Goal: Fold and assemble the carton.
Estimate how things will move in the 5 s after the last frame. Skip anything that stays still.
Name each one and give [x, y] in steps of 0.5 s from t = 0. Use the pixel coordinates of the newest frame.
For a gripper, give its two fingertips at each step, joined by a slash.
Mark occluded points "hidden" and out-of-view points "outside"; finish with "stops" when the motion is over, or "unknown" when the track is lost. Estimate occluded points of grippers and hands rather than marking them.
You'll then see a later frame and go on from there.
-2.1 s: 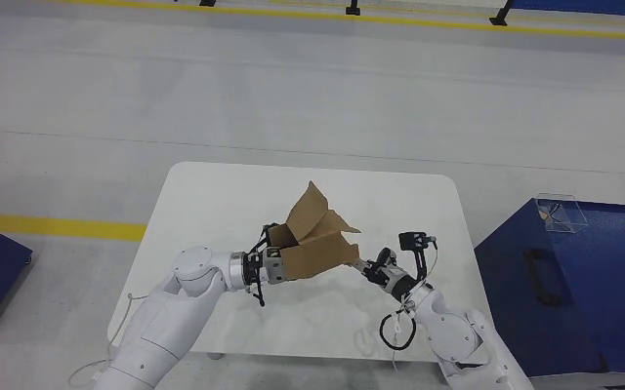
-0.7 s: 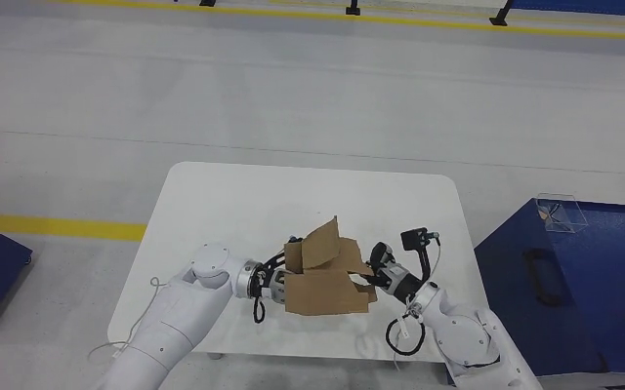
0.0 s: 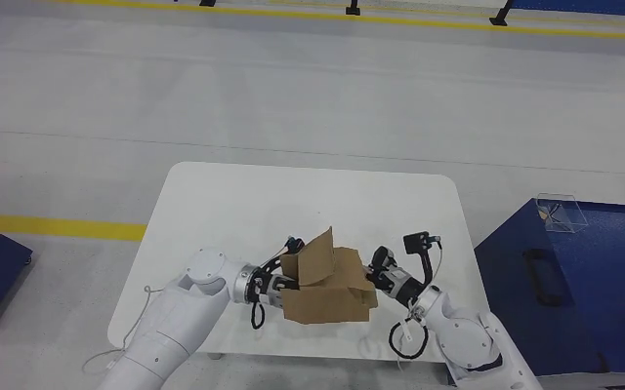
brown cardboard carton: [328, 284] [329, 305] [324, 281] [325, 276] [326, 273] [325, 273] [327, 274] [327, 271] [324, 266] [320, 261] [318, 258]
robot's left gripper: [333, 304]/[333, 304] [333, 301]/[333, 301] [328, 289]/[328, 288] [330, 288]/[330, 288] [330, 284]/[330, 284] [334, 288]/[334, 288] [337, 289]/[337, 289] [336, 287]/[336, 286] [324, 268]/[324, 267] [329, 273]/[329, 273] [327, 267]/[327, 266]
robot's right gripper: [346, 263]/[376, 253] [348, 263]/[375, 254] [370, 253]/[392, 249] [368, 255]/[389, 248] [362, 260]/[386, 250] [344, 264]/[372, 255] [343, 266]/[371, 257] [347, 263]/[374, 256] [369, 266]/[396, 258] [342, 268]/[376, 261] [337, 267]/[374, 258]

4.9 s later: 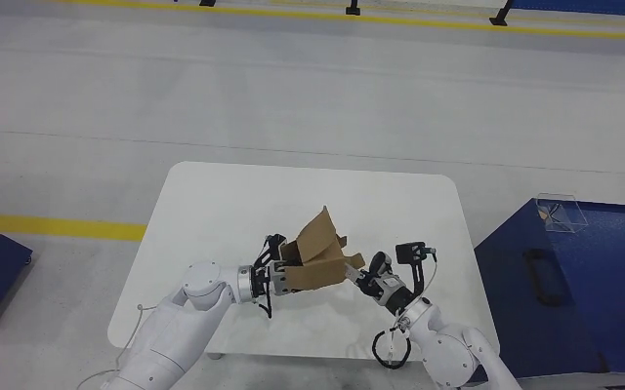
robot's right gripper: [339, 266]/[374, 258] [353, 247]/[395, 243] [353, 230]/[405, 227] [344, 247]/[396, 238] [328, 251]/[380, 240] [325, 249]/[377, 238] [360, 237]/[403, 239] [342, 271]/[377, 267] [353, 264]/[380, 263] [353, 259]/[379, 257] [348, 257]/[377, 255]

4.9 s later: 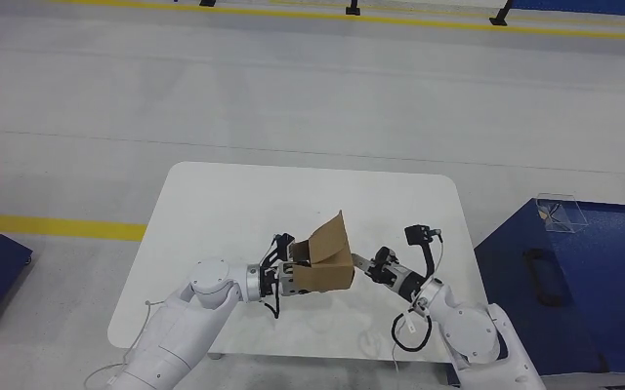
brown cardboard carton: [323, 261] [324, 261] [323, 262] [322, 262] [324, 261] [325, 258] [325, 252] [370, 252] [348, 263] [307, 274] [307, 281]
robot's left gripper: [336, 274]/[336, 273] [336, 274]/[336, 273] [336, 274]/[336, 274] [338, 275]/[338, 275] [337, 275]/[337, 274] [341, 266]/[341, 266] [340, 262]/[340, 262] [380, 269]/[380, 268] [365, 268]/[365, 267] [326, 283]/[325, 283] [320, 294]/[319, 293]
robot's right gripper: [349, 257]/[377, 255] [345, 258]/[375, 256] [353, 252]/[383, 253] [344, 263]/[373, 261] [364, 246]/[390, 250] [435, 213]/[453, 234] stops

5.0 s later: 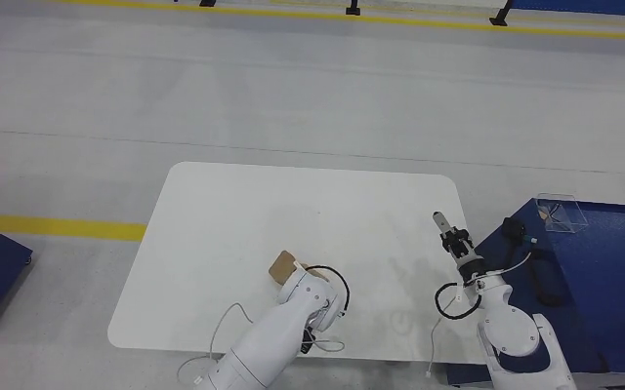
robot's left gripper: [320, 294]/[319, 293] [352, 290]/[317, 263] [361, 296]/[336, 234] [352, 293]/[346, 236] [352, 293]/[345, 236] [277, 297]/[293, 244] [272, 319]/[299, 271] [273, 322]/[306, 277] [285, 321]/[316, 281] [288, 311]/[318, 267] [307, 287]/[318, 266]
robot's right gripper: [435, 213]/[453, 234] [435, 213]/[453, 234] [435, 213]/[453, 234] [435, 213]/[453, 234] [435, 213]/[453, 234] [378, 235]/[408, 249] [332, 265]/[370, 268] [322, 272]/[362, 273] [330, 258]/[370, 261] [353, 240]/[389, 250] [355, 240]/[391, 250]

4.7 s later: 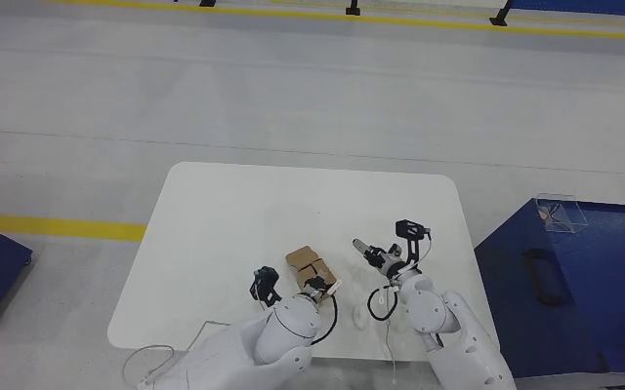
brown cardboard carton: [313, 276] [315, 276] [316, 277] [327, 275] stops
robot's left gripper: [301, 308]/[324, 268] [300, 275]/[301, 274] [304, 288]/[305, 288] [329, 289]/[329, 289] [336, 285]/[338, 281] [324, 307]/[351, 264] [335, 286]/[352, 244] [327, 276]/[338, 247] [319, 285]/[332, 264] [320, 287]/[333, 265] [316, 290]/[331, 269]
robot's right gripper: [353, 240]/[390, 250] [356, 240]/[392, 250] [360, 239]/[396, 251] [360, 239]/[396, 251] [360, 239]/[396, 251] [360, 239]/[396, 251] [363, 239]/[399, 249] [353, 255]/[392, 252] [347, 260]/[387, 255] stops

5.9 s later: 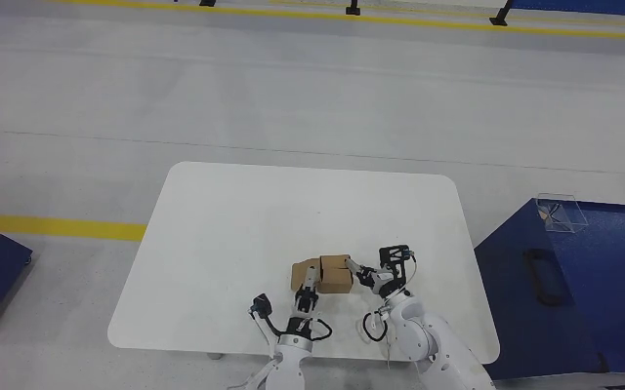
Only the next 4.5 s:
brown cardboard carton: [329, 274] [329, 272] [329, 269] [329, 267] [329, 267] [329, 267] [328, 265] [330, 260] [335, 262] [341, 264]
robot's left gripper: [308, 290]/[311, 268] [302, 283]/[296, 264] [298, 270]/[288, 261] [304, 262]/[299, 257] [299, 272]/[300, 254] [300, 268]/[301, 243] [299, 259]/[294, 240] [308, 248]/[300, 239] [316, 253]/[313, 243] [319, 257]/[316, 248]

